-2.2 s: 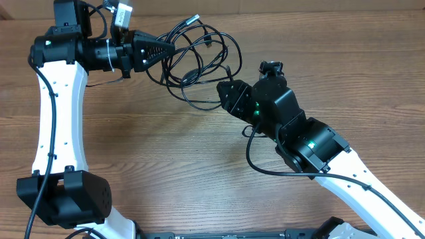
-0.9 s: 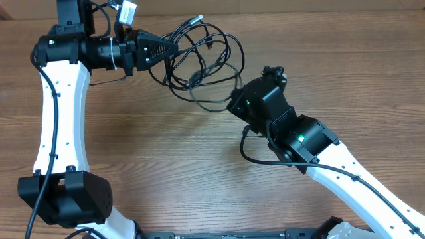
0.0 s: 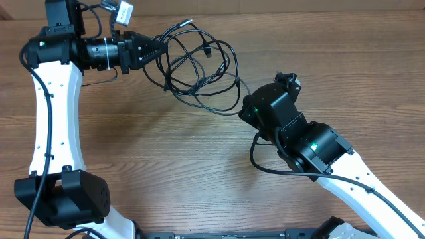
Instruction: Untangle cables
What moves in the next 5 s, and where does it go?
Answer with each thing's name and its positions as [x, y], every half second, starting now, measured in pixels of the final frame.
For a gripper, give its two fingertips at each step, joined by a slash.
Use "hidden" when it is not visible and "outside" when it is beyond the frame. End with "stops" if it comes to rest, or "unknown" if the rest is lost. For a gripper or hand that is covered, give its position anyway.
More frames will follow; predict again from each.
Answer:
black cable with silver plugs: [193, 61] [183, 59] [185, 62] [195, 66] [204, 68] [209, 70] [208, 74] [204, 84] [196, 98] [190, 101] [186, 87]
thin black cable with black plugs: [205, 77] [191, 74] [191, 77] [200, 81] [209, 83] [213, 86] [212, 93] [209, 101] [201, 112] [197, 114] [191, 106]
robot's left gripper: [165, 46]/[165, 47] [164, 43]/[164, 43] [171, 47]/[171, 47] [181, 50]/[181, 50] [197, 56]/[197, 56] [203, 59]/[203, 59] [212, 62]/[212, 63] [212, 60]/[212, 60] [212, 52]/[212, 52] [211, 50]/[211, 50] [195, 46]/[195, 46]
robot's right gripper: [247, 101]/[250, 103] [232, 93]/[257, 107] [225, 82]/[254, 90] [216, 90]/[245, 92] [199, 109]/[226, 104] [204, 100]/[229, 95] [208, 89]/[232, 86] [201, 99]/[219, 95] [185, 120]/[199, 113] [183, 132]/[194, 124] [184, 138]/[194, 126]

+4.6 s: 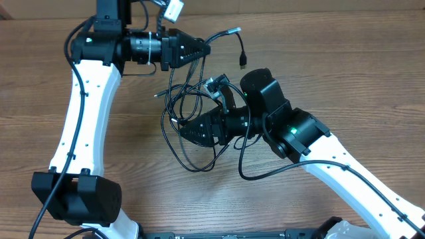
black cable with silver plugs: [189, 101] [185, 83] [195, 63] [201, 63] [202, 63] [202, 63] [215, 60] [225, 59] [224, 59] [227, 50] [217, 49]
thin black cable with black plugs: [196, 114] [189, 104] [198, 74] [205, 79] [206, 80] [206, 80] [218, 76] [227, 73] [227, 74] [228, 65] [220, 64]
robot's left gripper: [207, 48]/[207, 48] [195, 46]/[195, 46] [196, 46]/[196, 46] [197, 46]/[197, 46] [198, 46]/[198, 46] [198, 46]/[198, 46] [216, 46]/[216, 46] [219, 45]/[219, 45] [219, 45]/[219, 45] [220, 29]/[220, 29] [214, 5]/[214, 5]
robot's right gripper: [183, 134]/[194, 125] [184, 137]/[195, 124] [209, 118]/[230, 114] [238, 100]/[260, 107] [236, 99]/[257, 107] [265, 87]/[285, 98] [255, 87]/[276, 93] [254, 87]/[276, 92] [276, 79]/[296, 85] [267, 72]/[288, 72] [241, 78]/[254, 68]

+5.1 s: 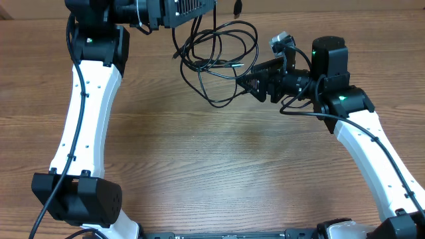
black cable with silver plugs: [214, 50] [215, 50] [217, 42] [216, 39] [226, 35] [229, 35] [230, 35] [231, 35] [233, 34] [236, 32] [237, 30]
thin black cable with black plugs: [218, 65] [219, 65] [221, 55] [221, 49] [229, 45] [232, 45] [234, 45] [236, 44] [239, 43] [242, 41] [243, 38]
robot's left gripper: [212, 3]/[212, 3] [220, 1]/[220, 1] outside outside outside outside outside outside outside outside outside
robot's right gripper: [239, 80]/[251, 70] [239, 79]/[246, 70] [238, 80]/[243, 74] [235, 77]/[239, 69] [237, 73]/[241, 67] [242, 74]/[248, 70] [247, 74]/[255, 72] [251, 75]/[259, 73] [256, 72]/[264, 71] [261, 66]/[270, 68] [266, 60]/[276, 63]

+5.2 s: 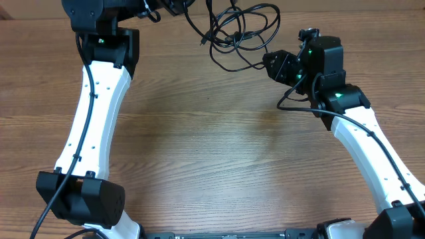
black cable with silver plugs: [236, 29] [238, 27] [230, 29] [229, 31] [226, 30] [222, 29] [215, 28] [211, 26] [190, 21] [166, 15] [197, 33]
thin black cable with black plugs: [243, 37] [244, 36] [237, 38] [238, 40] [237, 42] [235, 42] [230, 41] [224, 41] [198, 41] [167, 41] [200, 55]
robot's left gripper: outside outside outside outside outside outside outside outside outside outside [193, 2]/[193, 2]
robot's right gripper: [267, 58]/[277, 62] [267, 56]/[278, 61] [265, 62]/[276, 67] [264, 60]/[274, 66] [264, 64]/[274, 69] [264, 67]/[275, 73] [264, 68]/[273, 74] [259, 72]/[269, 78] [260, 77]/[270, 85] [257, 69]/[266, 75] [239, 76]/[247, 77]

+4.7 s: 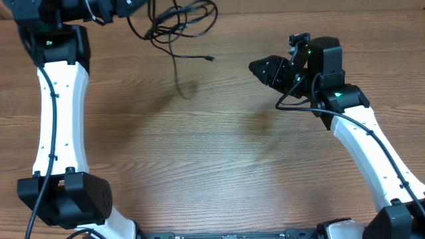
black cable with silver plugs: [174, 20] [212, 42] [205, 46] [203, 47] [202, 48] [206, 54] [214, 63] [212, 62] [209, 54] [208, 50] [209, 50]
thin black cable with black plugs: [181, 42] [212, 64] [209, 71] [206, 70] [204, 69] [206, 76] [213, 87] [212, 88] [210, 82] [208, 75] [208, 70]
robot's left gripper: outside [197, 4]/[197, 4] outside outside outside [224, 14]/[224, 14] [229, 22]/[229, 21] [226, 21]/[226, 21] [214, 18]/[214, 18] [210, 23]/[210, 22] [213, 19]/[213, 19]
robot's right gripper: [251, 67]/[259, 71] [225, 81]/[232, 80] [213, 88]/[222, 82] [208, 94]/[221, 81] [223, 79]/[241, 71] [201, 88]/[215, 69] [202, 85]/[214, 69] [209, 77]/[209, 77] [208, 88]/[208, 88] [200, 92]/[201, 89] [210, 99]/[220, 90]

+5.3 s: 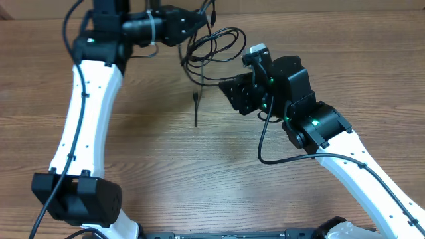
black cable with silver plugs: [209, 50] [203, 58] [201, 62] [208, 68] [214, 73] [217, 76] [213, 74] [207, 70] [200, 67] [196, 66] [196, 69]
thin black cable with black plugs: [207, 67] [207, 72] [205, 76] [209, 82] [214, 87] [214, 90] [210, 86] [210, 83] [210, 80] [210, 81] [210, 86]
robot's left gripper: [202, 20]/[202, 20] [199, 28]/[199, 28] [202, 34]/[202, 34] [217, 39]/[217, 39] [222, 43]/[222, 43] [229, 48]/[229, 48] [228, 45]/[228, 45] [199, 32]/[200, 32] [181, 26]/[181, 26] [178, 26]/[178, 26] [178, 25]/[178, 25]
robot's right gripper: [223, 84]/[236, 78] [227, 79]/[239, 66] [227, 76]/[237, 60] [228, 77]/[236, 59] [228, 77]/[237, 58] [233, 73]/[234, 71] [236, 80]/[236, 80] [252, 76]/[252, 76] [258, 87]/[258, 87] [264, 104]/[264, 104] [255, 108]/[263, 105]

